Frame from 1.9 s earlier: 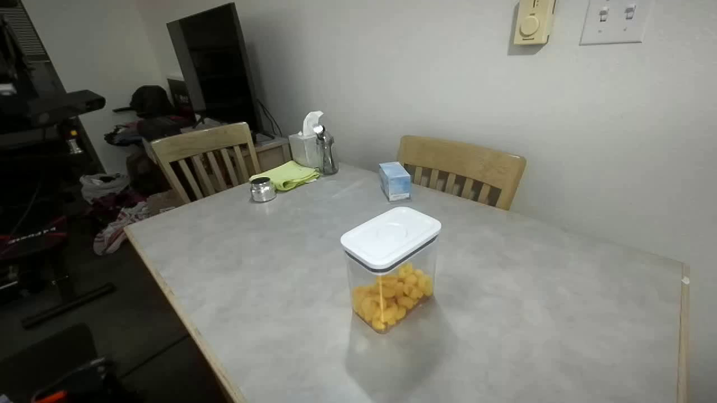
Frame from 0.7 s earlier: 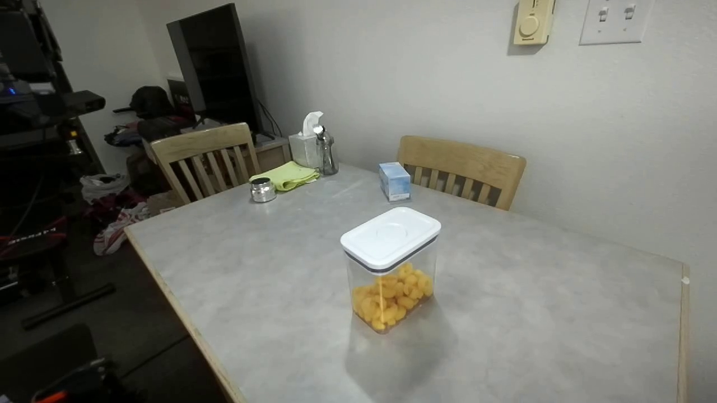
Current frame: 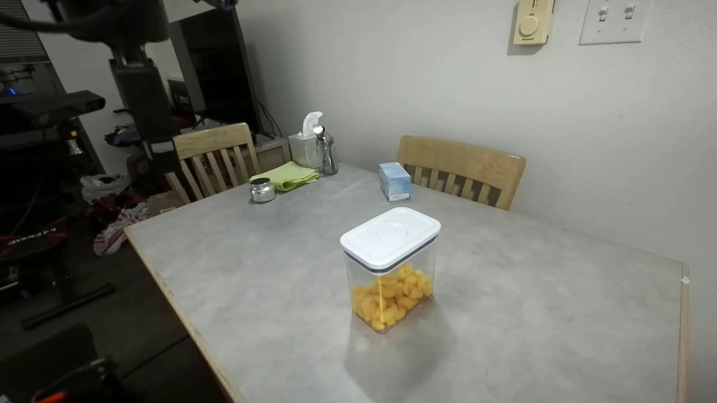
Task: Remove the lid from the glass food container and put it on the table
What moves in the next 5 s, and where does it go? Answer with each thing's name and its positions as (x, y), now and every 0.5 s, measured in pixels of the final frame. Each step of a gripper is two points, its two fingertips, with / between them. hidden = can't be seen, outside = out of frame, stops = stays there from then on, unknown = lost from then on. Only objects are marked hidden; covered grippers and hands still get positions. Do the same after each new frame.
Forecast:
gripper: (172, 167)/(158, 136) (189, 169)/(174, 138) (287, 172)/(254, 150) (351, 191)/(310, 171) (351, 190)/(311, 170) (373, 202)/(332, 184) (406, 205)/(374, 193) (410, 214)/(402, 211) (392, 221)/(391, 221) (382, 239)/(382, 239) (382, 240)/(381, 239)

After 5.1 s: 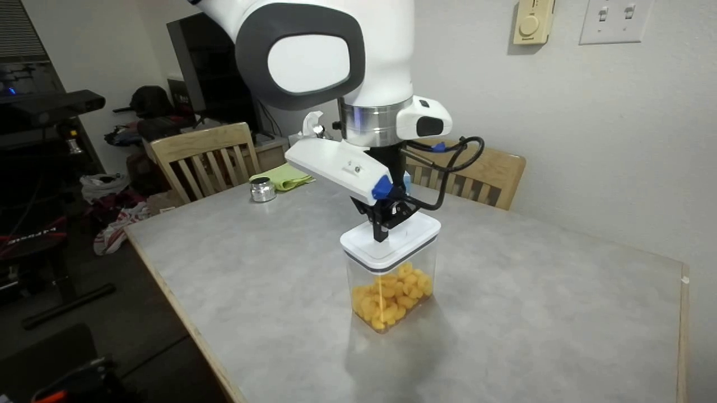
white container lid: (391, 237) (393, 236) (396, 235) (399, 233) (402, 232) stops
clear food container with yellow snacks: (391, 276) (394, 274) (397, 273) (399, 271) (402, 269) stops
gripper: (382, 239)/(381, 239) (387, 235)/(387, 235) (394, 236)/(394, 236) (398, 224)/(393, 222) (416, 204)/(387, 196) (433, 228)/(387, 211) (432, 238)/(386, 221) (437, 226)/(391, 215) (435, 230)/(393, 220) (426, 226)/(393, 218) (422, 224)/(398, 218)

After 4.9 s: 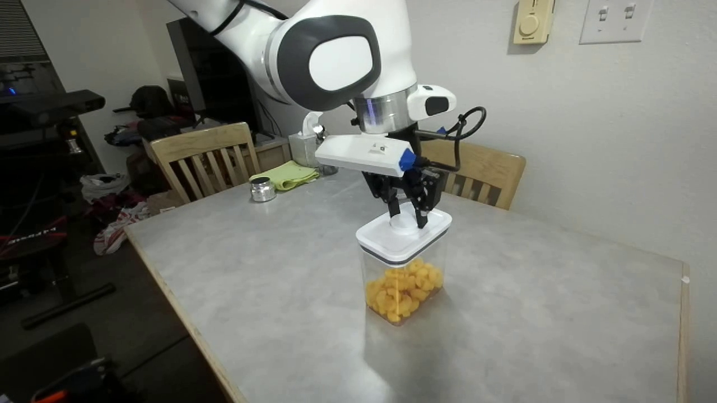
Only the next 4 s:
white container lid: (404, 233) (402, 191) (381, 161) (352, 183) (346, 218) (349, 247) (348, 254) stops
gripper: (422, 225)/(398, 219) (426, 189)/(401, 186) (400, 148)/(376, 146) (357, 170)/(337, 165) (362, 211)/(343, 207) (359, 239)/(343, 233) (360, 247)/(343, 240) (369, 221)/(340, 211) (375, 182)/(343, 171)

